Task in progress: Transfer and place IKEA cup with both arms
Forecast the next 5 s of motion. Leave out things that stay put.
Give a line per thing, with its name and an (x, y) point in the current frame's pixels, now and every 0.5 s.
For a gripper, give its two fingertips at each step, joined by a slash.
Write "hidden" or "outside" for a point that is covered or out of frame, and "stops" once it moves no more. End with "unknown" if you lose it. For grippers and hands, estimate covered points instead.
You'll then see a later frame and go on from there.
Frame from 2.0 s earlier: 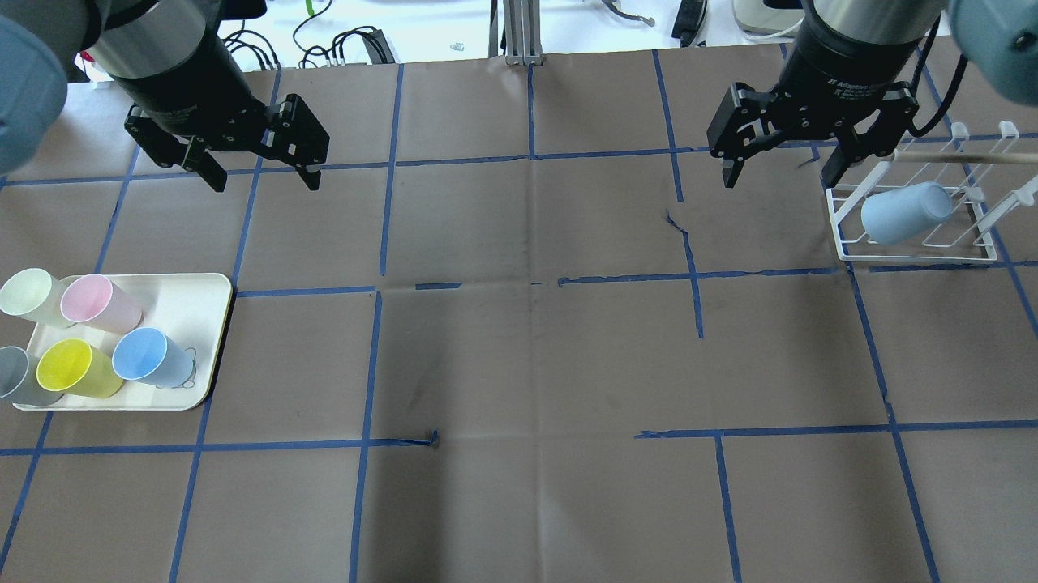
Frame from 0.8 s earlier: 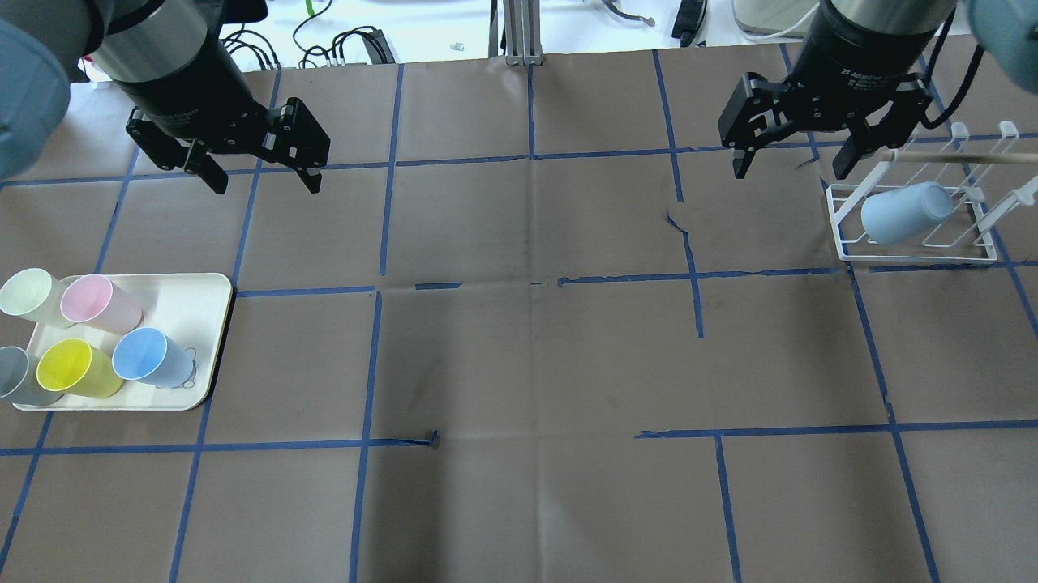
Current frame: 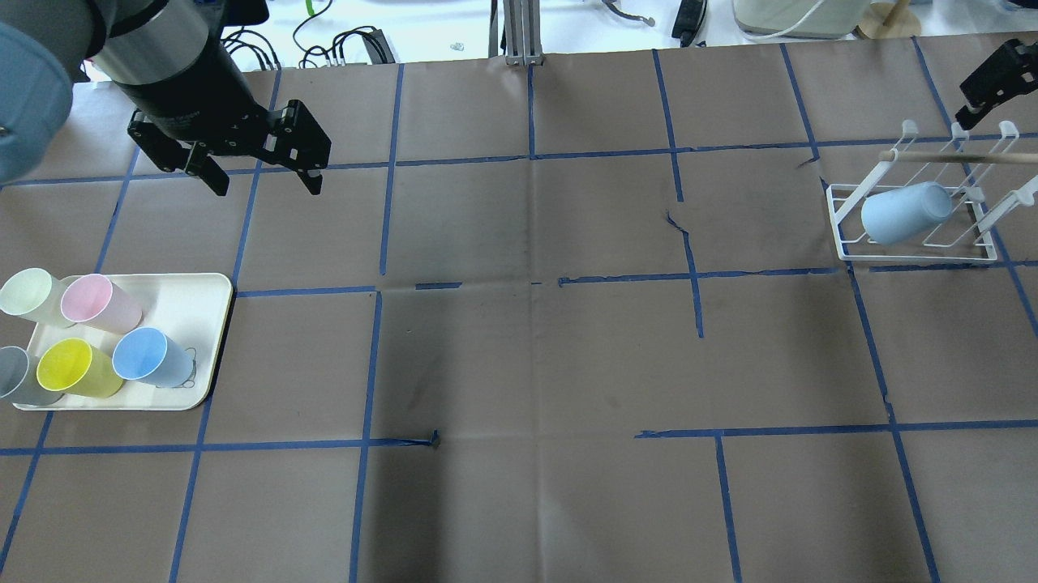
light blue cup: (905, 212) (905, 212) (905, 212) (905, 212) (905, 212) (905, 212) (905, 213) (914, 209) (940, 185) (956, 166) (939, 162)
robot's left gripper: (229, 187)/(314, 186) (230, 187)/(314, 186) (231, 188)/(316, 186) (232, 188)/(316, 187) (231, 188)/(316, 186) (231, 188)/(315, 186) (231, 187)/(315, 186) (230, 187)/(315, 186) (229, 187)/(314, 185) (216, 190)/(298, 184) (195, 208)/(263, 194)
robot's right gripper: (963, 123)/(1036, 109) (935, 152)/(1000, 140) (900, 190)/(961, 178) (889, 207)/(947, 195) (879, 215)/(937, 203) (882, 213)/(941, 202) (886, 216)/(934, 207) (892, 212)/(935, 204) (917, 182)/(965, 174) (954, 159)/(1007, 151) (938, 150)/(988, 151)

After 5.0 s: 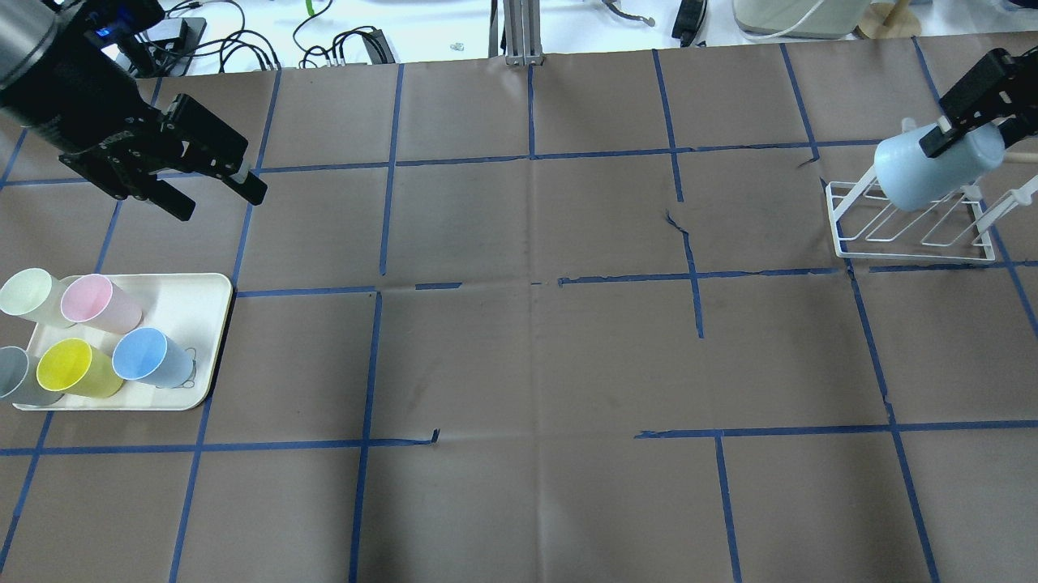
light blue cup: (937, 162) (818, 170) (699, 178) (587, 170) (533, 157) (512, 146) (511, 146) stops
robot's left gripper: (194, 211)/(261, 196) (232, 230)/(280, 194) (288, 189)/(316, 127) (335, 119)/(344, 34) (385, 125)/(398, 42) (409, 131)/(424, 55) (454, 145)/(475, 73) (470, 140)/(485, 95) (481, 121)/(483, 117) stops
robot's right gripper: (929, 150)/(977, 154) (827, 146)/(852, 183) (722, 152)/(727, 205) (597, 146)/(602, 203) (527, 117)/(533, 179) (524, 116)/(530, 178) (524, 116)/(530, 178) (524, 116)/(529, 178) (524, 114)/(530, 177) (530, 99)/(536, 176) (577, 89)/(580, 177)

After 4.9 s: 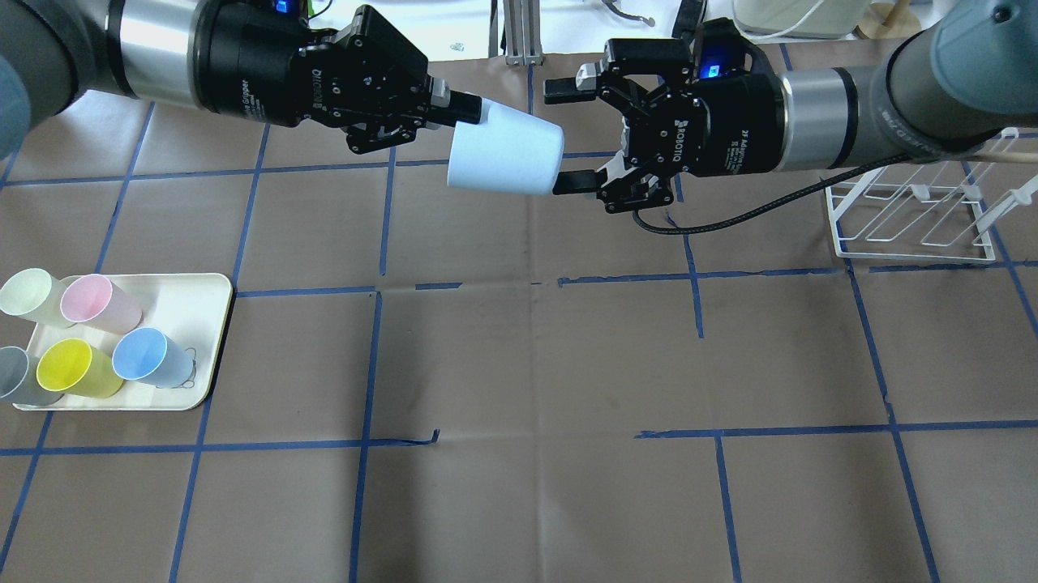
light blue cup: (504, 147) (473, 171) (381, 240) (254, 257) (164, 284) (163, 296) (165, 307) stops
robot's left gripper: (481, 118)/(482, 114) (470, 124)/(471, 122) (385, 217)/(386, 216) (227, 246)/(229, 246) (173, 270)/(174, 270) (177, 293)/(178, 293) (172, 303)/(174, 304) (154, 294)/(181, 303) (112, 257)/(162, 274) (118, 205)/(177, 223) (184, 195)/(261, 206)
robot's right gripper: (553, 88)/(558, 177) (690, 114)/(690, 191) (737, 92)/(763, 162) (734, 107)/(803, 142) (736, 129)/(827, 135) (727, 139)/(820, 144) (732, 135)/(825, 141) (733, 131)/(826, 138) (733, 129)/(826, 137) (736, 129)/(830, 137) (741, 129)/(835, 138)

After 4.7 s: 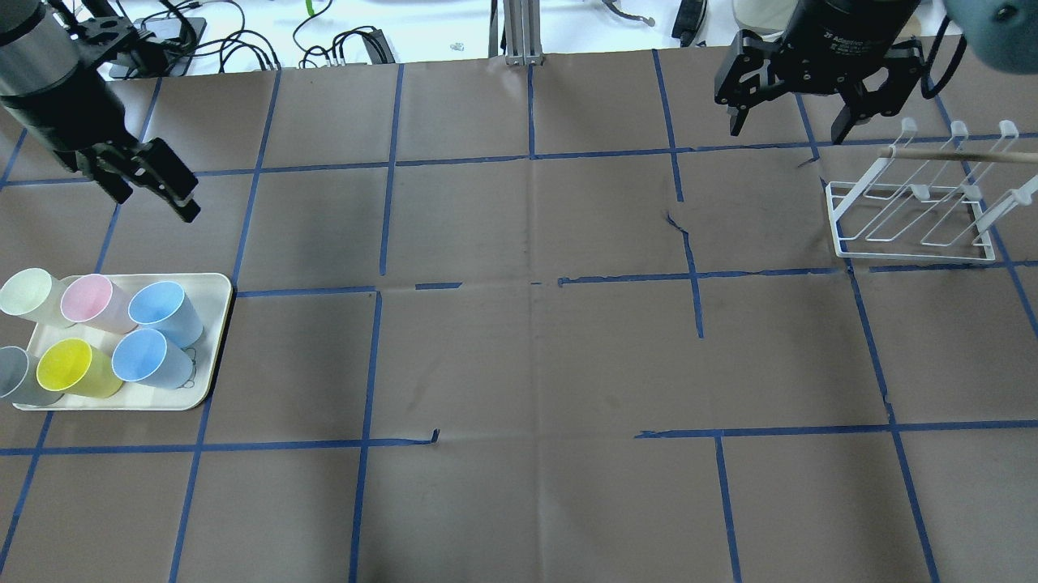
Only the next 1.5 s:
robot's left gripper: (147, 192)/(215, 207) (205, 205)/(288, 214) (227, 231)/(313, 239) (233, 243)/(317, 249)

